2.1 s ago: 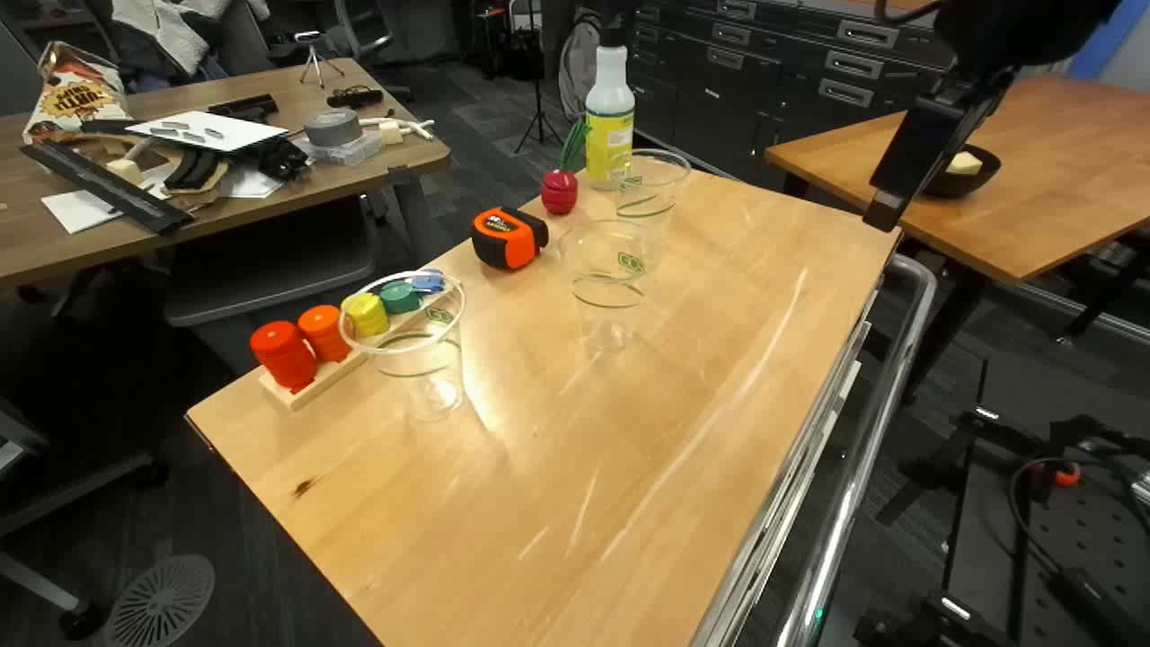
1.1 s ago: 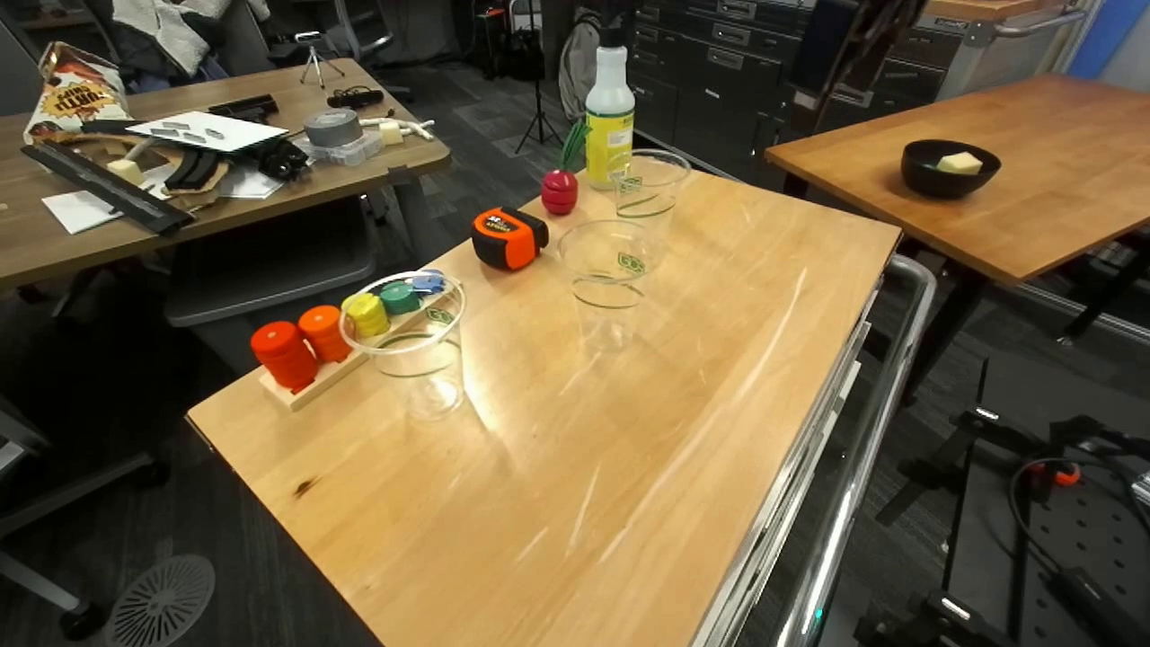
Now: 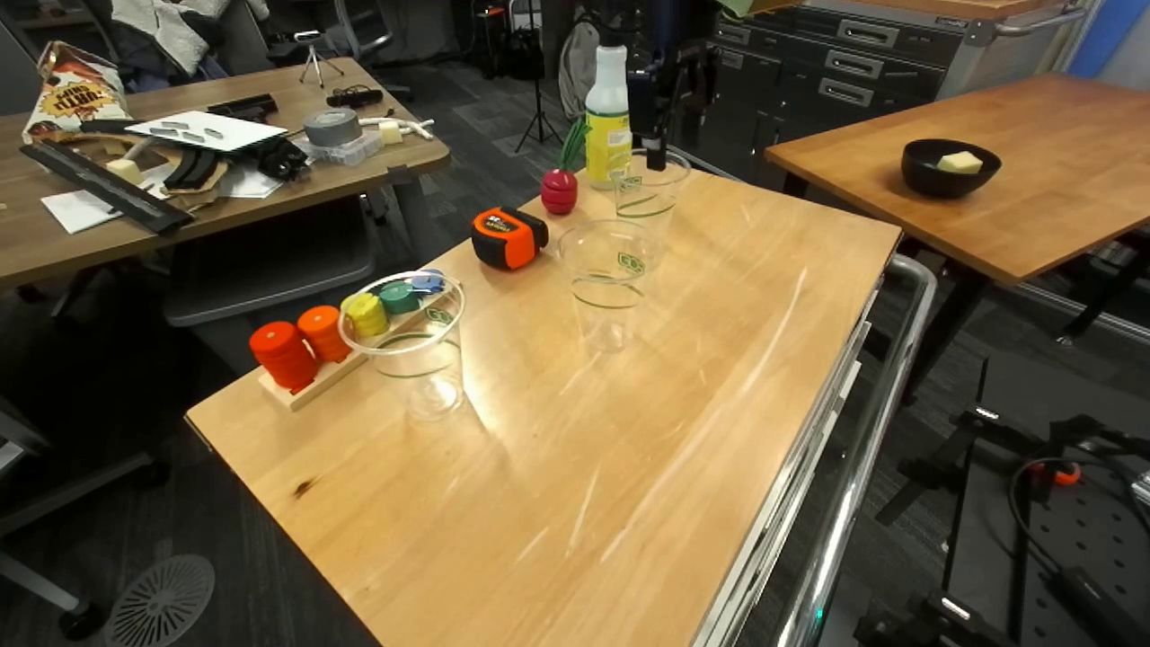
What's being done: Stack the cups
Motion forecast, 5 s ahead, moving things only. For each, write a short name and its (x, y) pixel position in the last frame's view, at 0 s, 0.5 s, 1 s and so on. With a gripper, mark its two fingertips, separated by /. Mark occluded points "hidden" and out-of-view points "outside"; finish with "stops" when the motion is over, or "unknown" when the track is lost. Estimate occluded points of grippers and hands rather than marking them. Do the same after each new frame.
clear plastic cup: (647, 208) (646, 208) (659, 194) (656, 117) (615, 70) (621, 130) (625, 200) (607, 277) stops
gripper: (688, 151)/(657, 171) (675, 169)/(667, 174) (683, 159)/(680, 161) (692, 80)/(689, 81) (658, 21)/(654, 20) (661, 88)/(657, 87) (664, 146)/(661, 145) (656, 177)/(637, 176) (655, 163)/(625, 179) (654, 194)/(629, 220) (652, 216)/(627, 245)

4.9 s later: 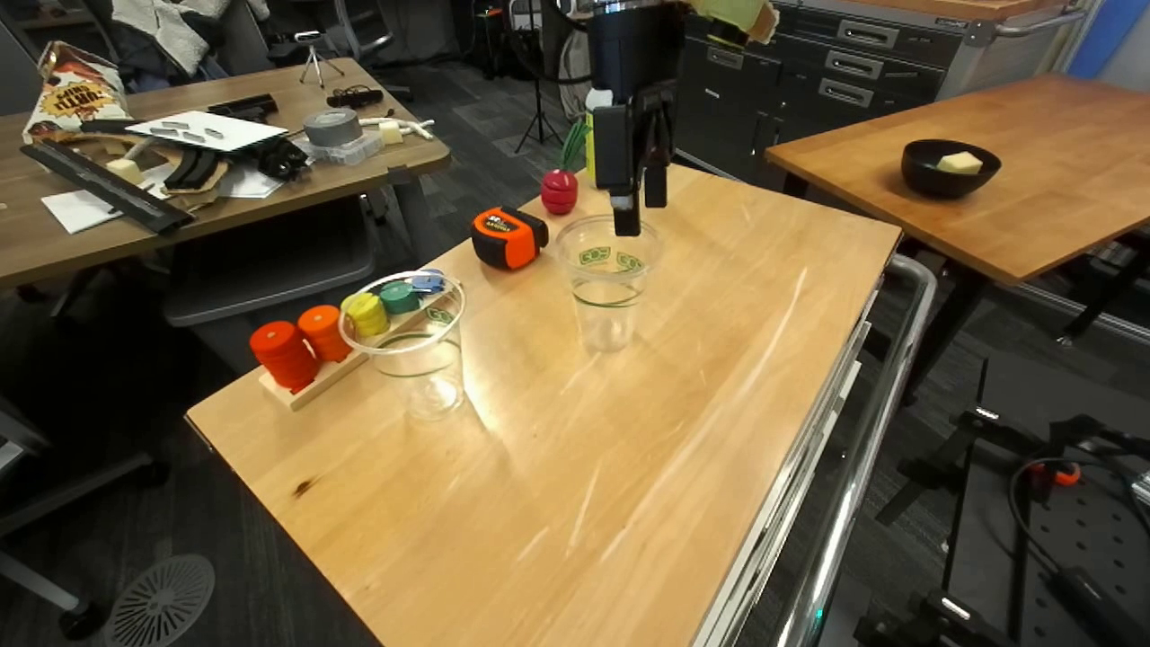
clear plastic cup: (607, 277) (607, 277) (614, 261) (634, 235) (583, 171) (425, 122) (363, 235) (378, 293) (406, 325) stops
clear plastic cup: (607, 282) (607, 282) (614, 267) (634, 241) (583, 179) (427, 131) (367, 244) (382, 300) (408, 332) stops
gripper: (654, 210)/(630, 238) (644, 236)/(621, 265) (634, 241)/(625, 252) (659, 227)/(657, 229) (615, 153)/(613, 155) (475, 101)/(470, 103) (413, 210)/(408, 213) (419, 275)/(415, 278) (432, 233)/(404, 262) (446, 121)/(388, 188) (573, 4)/(520, 86)

